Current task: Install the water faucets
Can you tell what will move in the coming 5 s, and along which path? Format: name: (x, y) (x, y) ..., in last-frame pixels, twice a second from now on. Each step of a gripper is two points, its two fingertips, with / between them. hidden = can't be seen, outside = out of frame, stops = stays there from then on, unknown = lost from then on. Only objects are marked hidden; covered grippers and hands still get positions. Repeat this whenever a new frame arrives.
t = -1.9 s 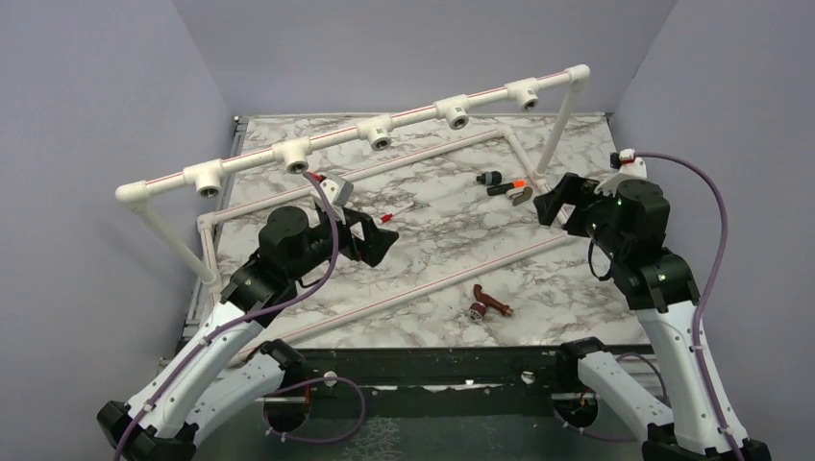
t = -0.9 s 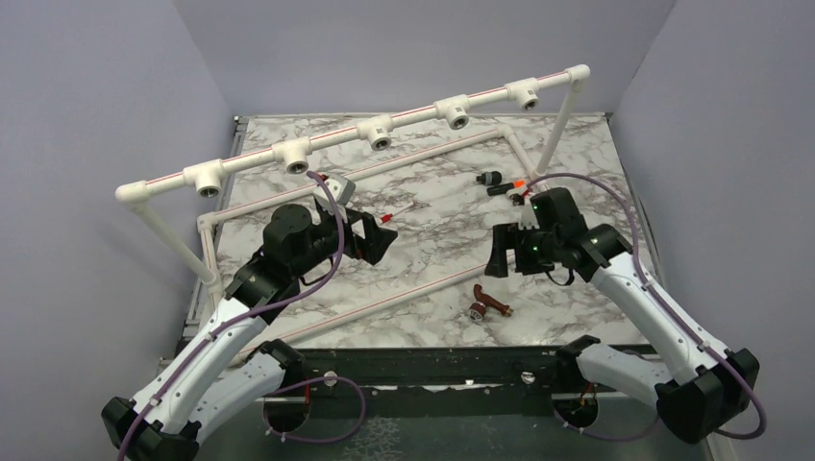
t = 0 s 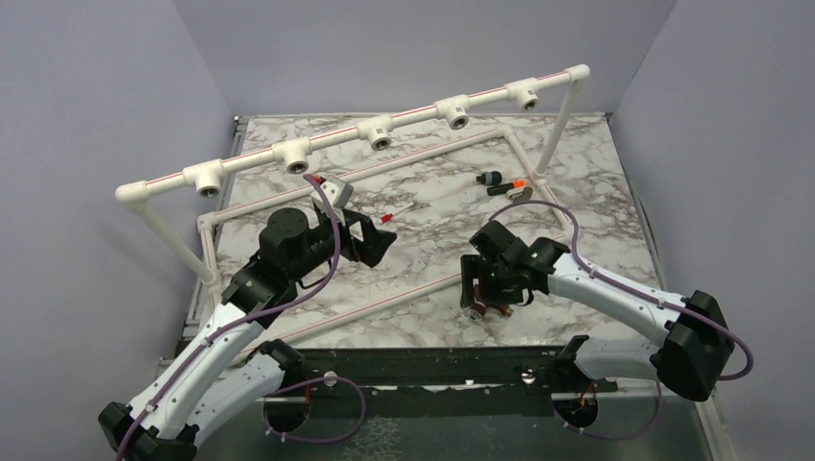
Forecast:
brown faucet with chrome knob: (488, 303) (488, 303) (488, 303) (488, 303) (485, 300) (464, 282) (431, 282) (416, 296) (410, 305) (408, 310) (407, 312)
robot's left gripper: (365, 215)/(397, 234) (366, 216)/(397, 236) (367, 217)/(399, 237) (367, 218)/(399, 239) (367, 219)/(399, 238) (364, 217)/(398, 232) (357, 227)/(392, 241) (367, 245)/(398, 262) (385, 273)/(407, 290) (393, 291)/(406, 303) (398, 299)/(402, 303)
robot's right gripper: (463, 302)/(493, 302) (463, 302)/(489, 310) (468, 300)/(490, 310) (470, 305)/(484, 311) (473, 305)/(486, 309) (458, 291)/(470, 288) (429, 293)/(434, 279) (429, 313)/(423, 297) (424, 312)/(414, 300) (419, 309)/(408, 298) (416, 308)/(405, 298)

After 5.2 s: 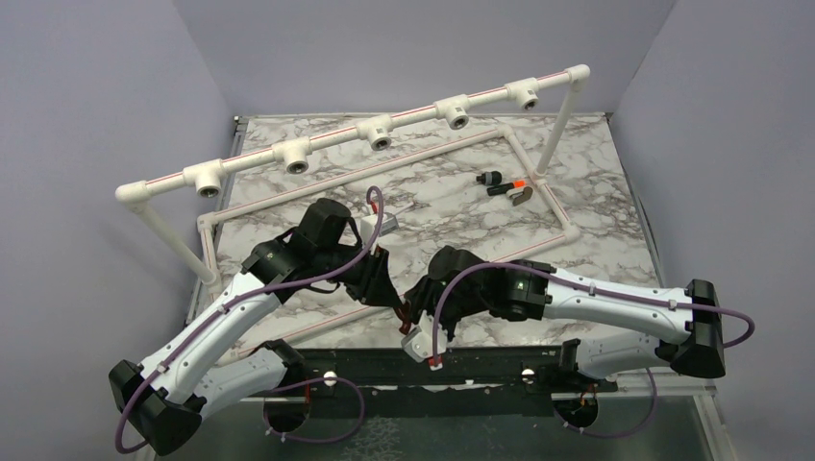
brown faucet with chrome knob: (406, 312) (407, 312) (405, 306) (397, 279) (397, 253) (404, 243) (414, 238) stops
robot's left gripper: (398, 300)/(402, 304) (399, 299)/(403, 303) (396, 296)/(401, 300) (386, 272)/(392, 276) (386, 252)/(392, 256) (394, 242)/(399, 247) (403, 239)/(406, 245) stops
robot's right gripper: (416, 309)/(405, 298) (419, 311)/(408, 298) (421, 298)/(412, 277) (428, 287)/(436, 255) (427, 276)/(446, 255) (421, 270)/(432, 256) (421, 259)/(423, 247) (423, 257)/(419, 247) (424, 255)/(419, 246) stops

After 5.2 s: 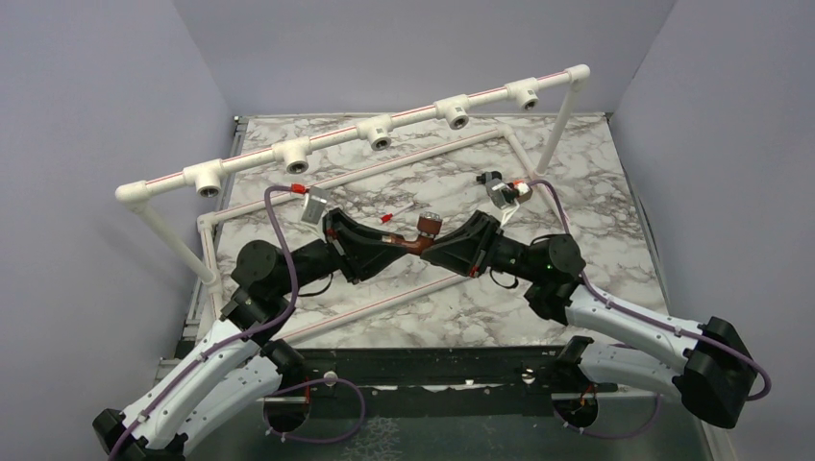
brown faucet with chrome knob: (418, 237) (436, 219) (471, 190) (503, 165) (539, 141) (554, 131) (548, 131) (548, 127) (548, 123) stops
robot's left gripper: (405, 239)/(408, 246) (392, 209)/(412, 234) (373, 147)/(409, 169) (337, 109)/(386, 118) (316, 106)/(363, 107) stops
robot's right gripper: (422, 250)/(421, 247) (439, 232)/(440, 228) (473, 199)/(478, 196) (501, 180)/(507, 177) (544, 155)/(550, 153) (553, 145)/(559, 143) (545, 145)/(551, 143) (550, 138)/(556, 137) (548, 135)/(554, 133) stops

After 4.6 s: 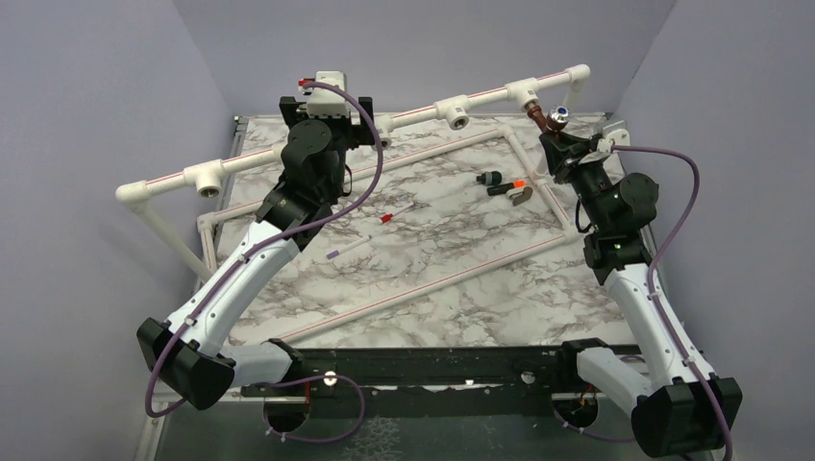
robot's right gripper: (548, 133)/(554, 131) (544, 131)/(550, 129) (540, 129)/(545, 127) (539, 128)/(544, 128) (538, 127)/(542, 129) (539, 126)/(540, 129) (539, 126)/(538, 130) stops

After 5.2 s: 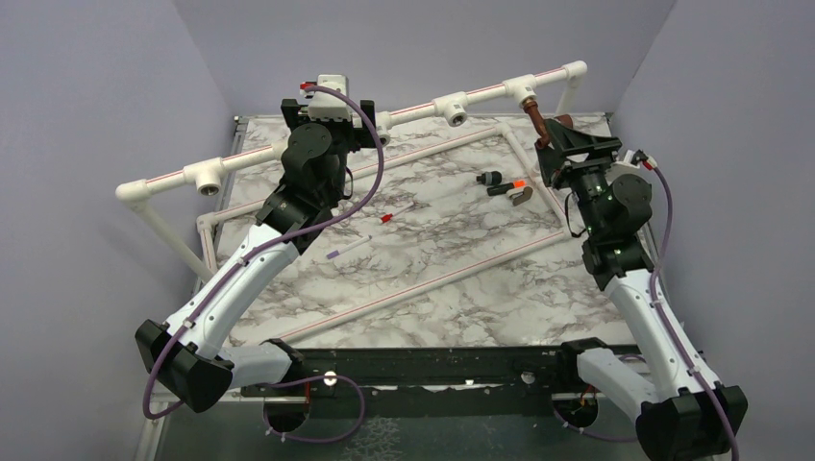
robot's right gripper: (549, 121)/(540, 141) (543, 143)/(544, 161) (538, 165)/(565, 165) (550, 165)/(587, 146) (547, 150)/(570, 129) (541, 143)/(556, 123) (538, 131)/(545, 120) (537, 127)/(543, 121) (537, 125)/(547, 119) (541, 120)/(552, 119) (538, 116)/(543, 120)

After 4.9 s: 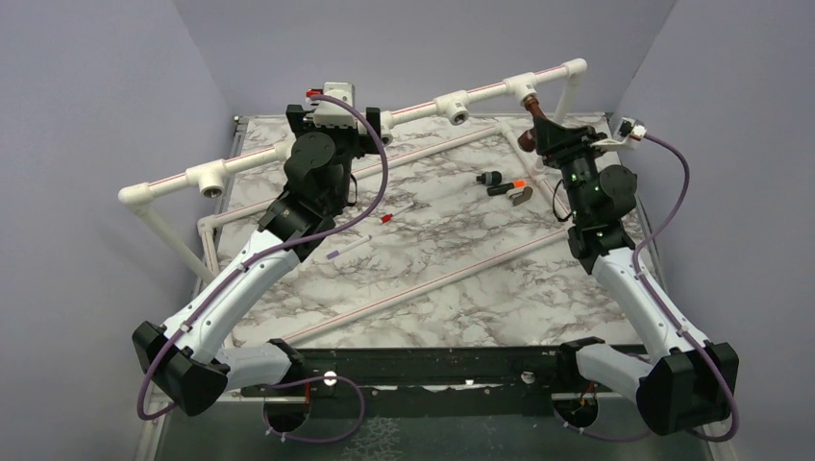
robot's right gripper: (537, 117)/(543, 120) (539, 115)/(538, 121) (540, 116)/(536, 123) (543, 111)/(532, 129) (547, 120)/(537, 143) (552, 134)/(559, 154) (556, 144)/(592, 143) (544, 154)/(575, 128) (544, 139)/(560, 115) (534, 132)/(542, 117) (539, 123)/(541, 121)

